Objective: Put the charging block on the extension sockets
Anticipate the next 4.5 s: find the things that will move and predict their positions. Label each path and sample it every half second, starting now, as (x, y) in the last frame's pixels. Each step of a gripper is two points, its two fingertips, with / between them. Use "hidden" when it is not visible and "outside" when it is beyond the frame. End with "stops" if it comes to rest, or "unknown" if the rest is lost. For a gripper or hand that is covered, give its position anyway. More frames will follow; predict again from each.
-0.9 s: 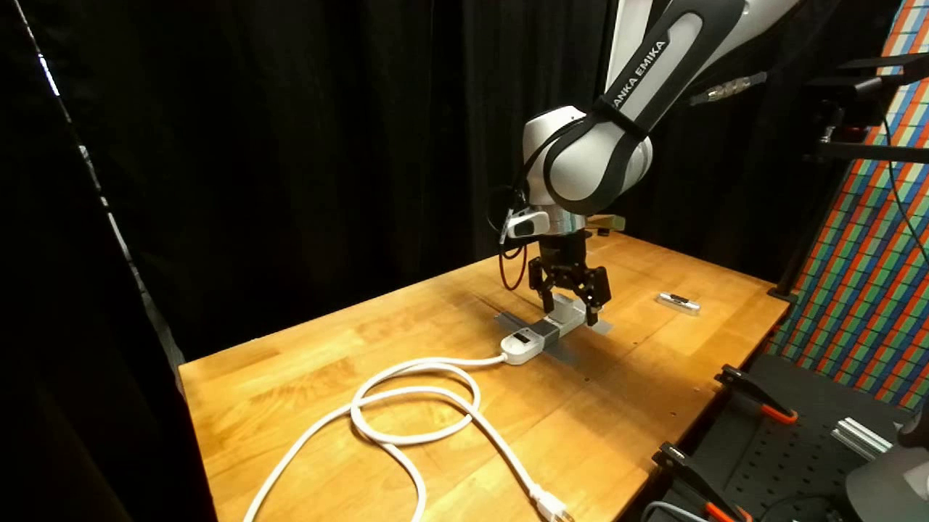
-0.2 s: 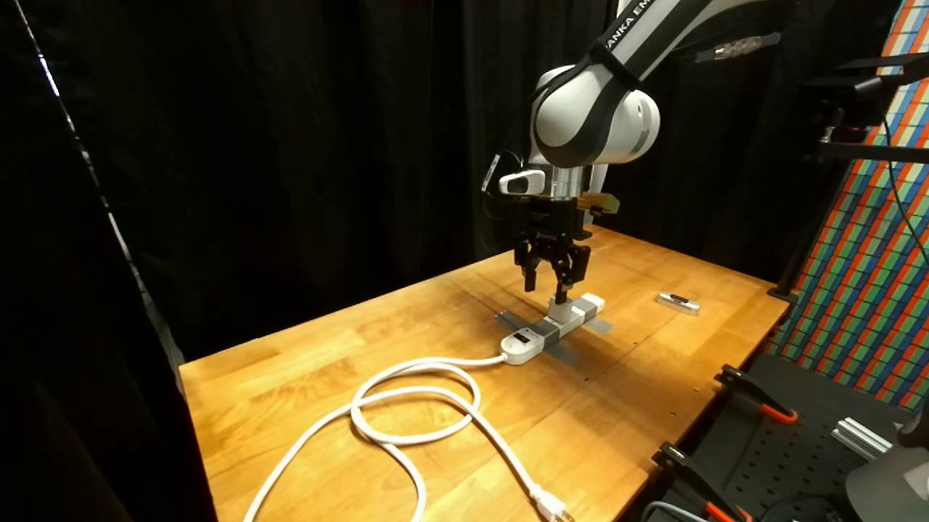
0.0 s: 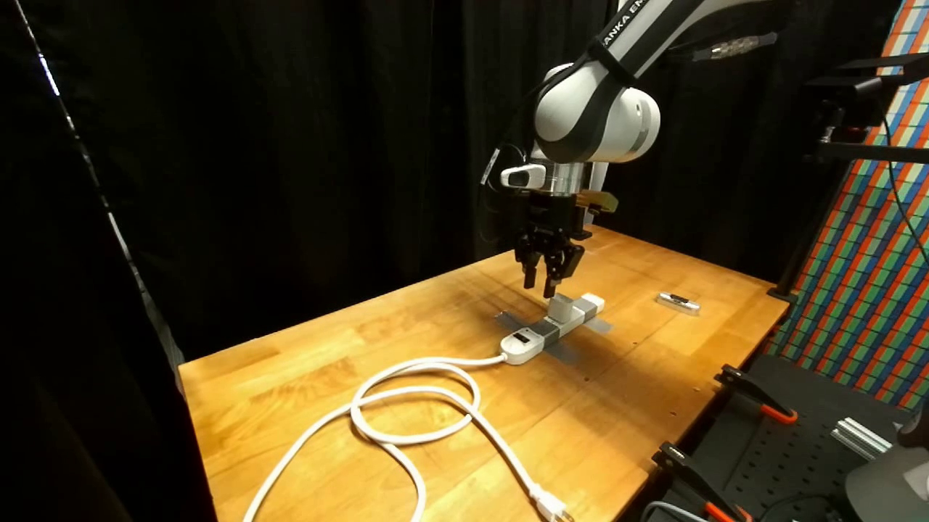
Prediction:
gripper: (529, 288)/(549, 297) (545, 285)/(547, 286) (569, 293)/(571, 294) (563, 298)/(566, 299) (562, 299)/(565, 300) (565, 300)/(568, 301) (566, 301)/(570, 302) (563, 306)/(566, 306) (562, 310)/(570, 311) (549, 303)/(583, 306)

